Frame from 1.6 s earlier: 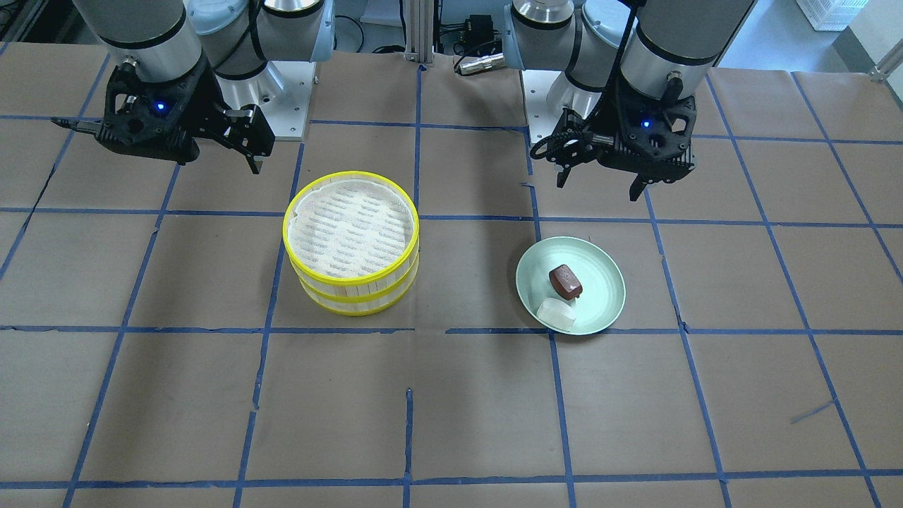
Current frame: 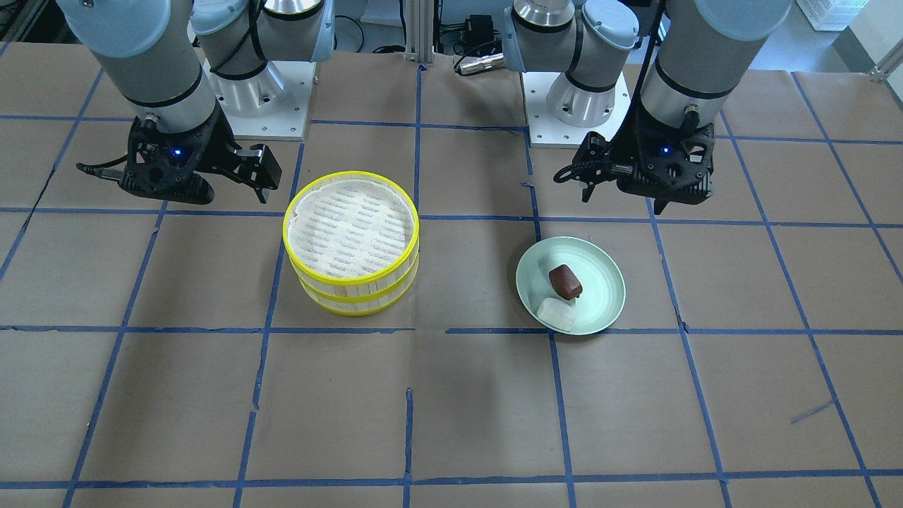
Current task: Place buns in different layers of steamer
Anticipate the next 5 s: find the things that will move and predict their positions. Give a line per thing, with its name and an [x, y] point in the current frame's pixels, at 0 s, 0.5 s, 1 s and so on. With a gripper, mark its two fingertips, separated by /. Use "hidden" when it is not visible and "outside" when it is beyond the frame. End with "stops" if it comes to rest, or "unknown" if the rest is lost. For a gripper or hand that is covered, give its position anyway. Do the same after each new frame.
yellow-rimmed steamer layer: [351, 236] [351, 236] [351, 236] [349, 234] [343, 231] [331, 222] [315, 210] [279, 189] [256, 184] stops
robot's left gripper: [650, 210]/[585, 199] [654, 235]/[591, 225] [651, 248]/[589, 238] [650, 255]/[589, 244] [650, 255]/[588, 245] [650, 255]/[589, 245] [647, 258]/[586, 249] [636, 293]/[578, 284] [600, 332]/[548, 321] [573, 331]/[528, 319] [572, 325]/[528, 312]
robot's right gripper: [263, 196]/[199, 188] [271, 201]/[209, 193] [301, 218]/[248, 213] [301, 222]/[259, 221] [282, 224]/[266, 224] [272, 222]/[268, 222] [242, 201]/[237, 201] [200, 176]/[195, 176] [174, 173]/[168, 173] stops

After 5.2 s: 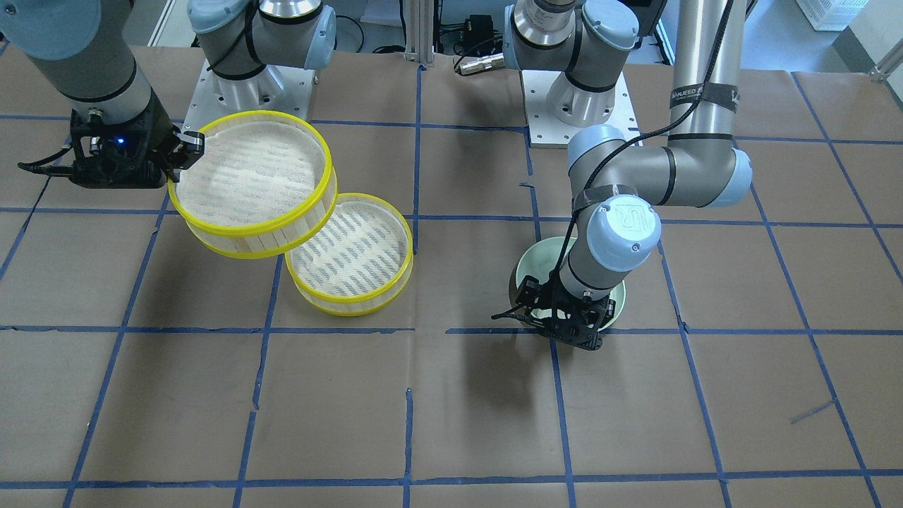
yellow-rimmed steamer layer: [254, 185] [254, 185] [254, 185] [254, 185] [254, 185] [254, 185] [249, 184] [236, 183] [222, 181] [249, 194] [285, 210]
white bun: hidden hidden hidden hidden hidden hidden [461, 266] [422, 271] [382, 276] stops
robot's left gripper: [574, 324]/[530, 311] [578, 325]/[534, 312] [578, 322]/[535, 310] [574, 318]/[549, 311] [574, 313]/[568, 311] [555, 285]/[550, 284] [434, 242]/[429, 241] [375, 230]/[370, 229] [383, 238]/[353, 233] [412, 240]/[358, 231] [519, 249]/[461, 236]
robot's right gripper: [175, 176]/[170, 176] [178, 176]/[172, 176] [177, 176]/[172, 176] [177, 176]/[172, 176] [177, 176]/[171, 176] [177, 176]/[172, 176] [171, 176]/[166, 176] [145, 175]/[140, 175] [140, 175]/[135, 175] [149, 176]/[144, 176] [188, 186]/[183, 185]

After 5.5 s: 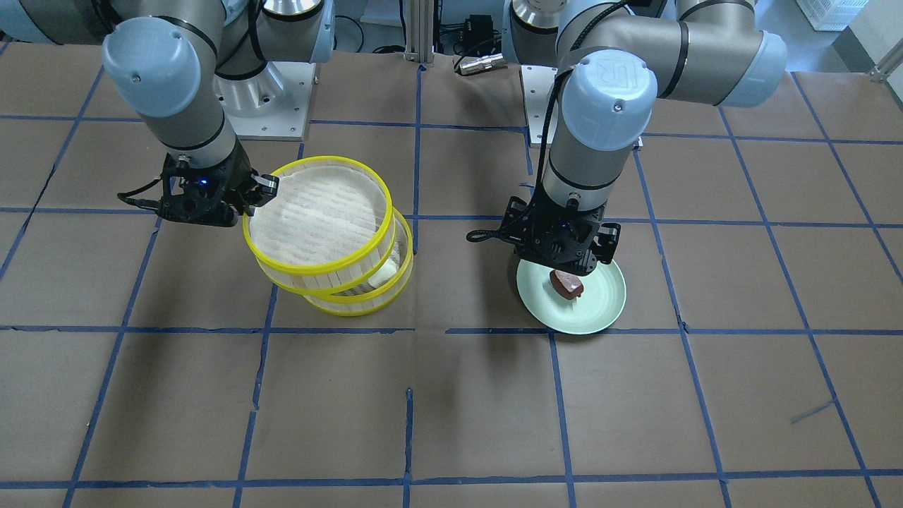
yellow-rimmed steamer layer: [320, 226] [328, 226] [335, 227] [342, 227] [343, 228] stops
robot's right gripper: [249, 208]/[245, 208] [272, 208]/[267, 208] [279, 206]/[274, 206] [274, 211]/[270, 211] [275, 213]/[270, 213] stops

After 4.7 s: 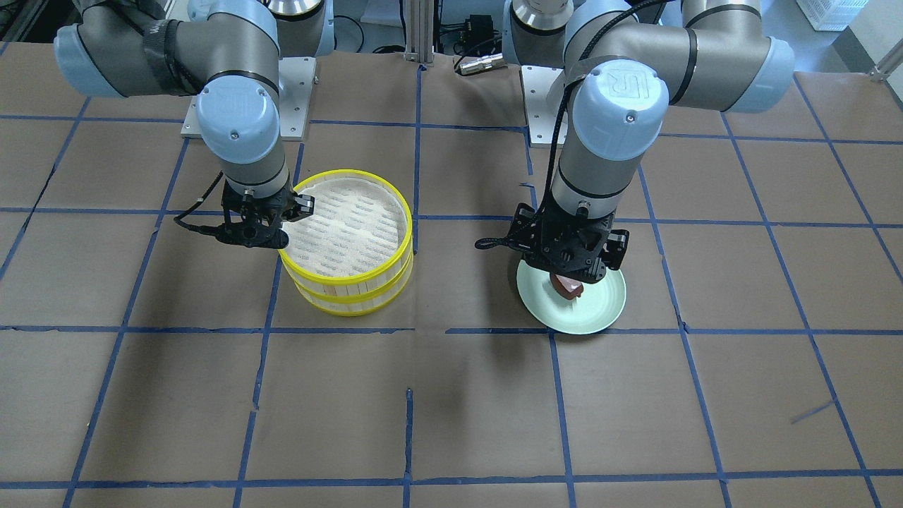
robot's left gripper: [585, 272]/[527, 256] [589, 273]/[530, 258] [589, 273]/[530, 258] [589, 273]/[531, 258] [590, 273]/[531, 258] [603, 274]/[543, 259] [612, 273]/[551, 259] [625, 267]/[562, 255] [647, 237]/[580, 231] [669, 222]/[603, 220] [765, 240]/[701, 245]
robot's right gripper: [278, 221]/[274, 220] [279, 219]/[274, 218] [280, 220]/[276, 219] [281, 219]/[275, 218] [303, 218]/[255, 214] [284, 222]/[225, 214] [209, 214]/[139, 199] [185, 187]/[107, 170] [243, 157]/[172, 146] [251, 156]/[181, 146] [238, 169]/[170, 157]

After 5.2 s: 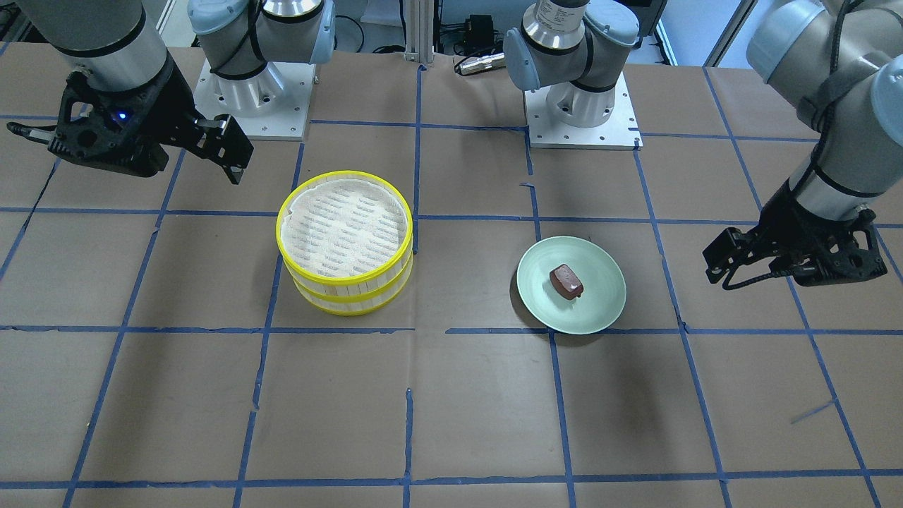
brown bun: [566, 281] [566, 281] [566, 281] [566, 281] [566, 281] [566, 281] [566, 281] [570, 283] [576, 285] [573, 278] [488, 246]
robot's left gripper: [770, 270]/[712, 275] [753, 313]/[703, 323] [692, 307]/[644, 320] [631, 291]/[583, 303] [603, 271]/[556, 283] [593, 267]/[549, 279] [586, 260]/[544, 270] [581, 260]/[546, 268] [576, 266]/[568, 268] [576, 262]/[573, 263] [485, 225]/[482, 225]
robot's right gripper: [236, 177]/[167, 164] [231, 189]/[162, 177] [235, 190]/[166, 179] [230, 223]/[162, 211] [241, 222]/[174, 210] [242, 226]/[175, 215] [244, 215]/[176, 204] [277, 154]/[205, 149] [292, 139]/[220, 137] [292, 144]/[218, 149] [287, 147]/[213, 152]

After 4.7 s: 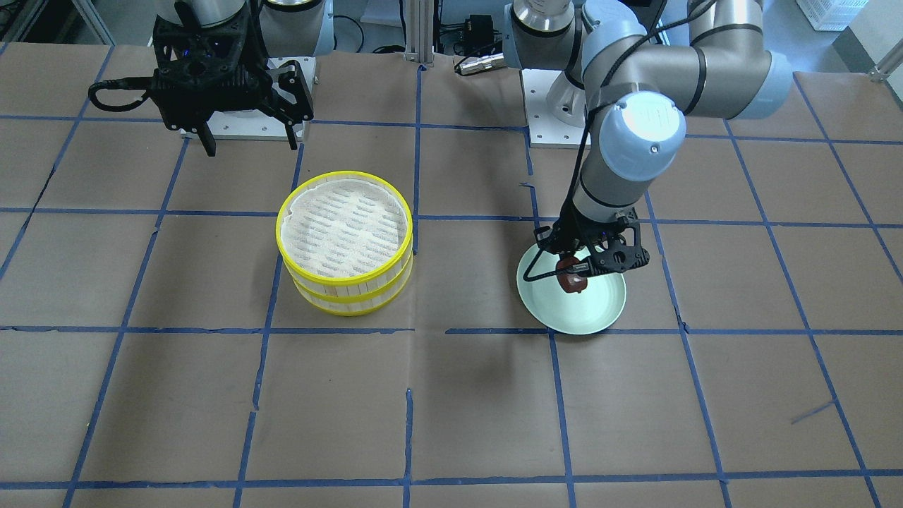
brown bun: [571, 275] [451, 233] [386, 237] [354, 252] [342, 259] [335, 260] stops
robot's left gripper: [563, 254]/[560, 255] [446, 214]/[443, 215] [378, 203]/[374, 204] [368, 192]/[325, 200] [456, 233]/[403, 253] [656, 292]/[604, 313] [765, 287]/[710, 306] [772, 283]/[715, 302] [751, 262]/[691, 278] [734, 244]/[674, 258] [730, 245]/[671, 258]
robot's right gripper: [291, 145]/[217, 151] [277, 149]/[202, 153] [215, 160]/[140, 159] [201, 159]/[126, 157] [232, 153]/[158, 152] [257, 166]/[184, 164] stops

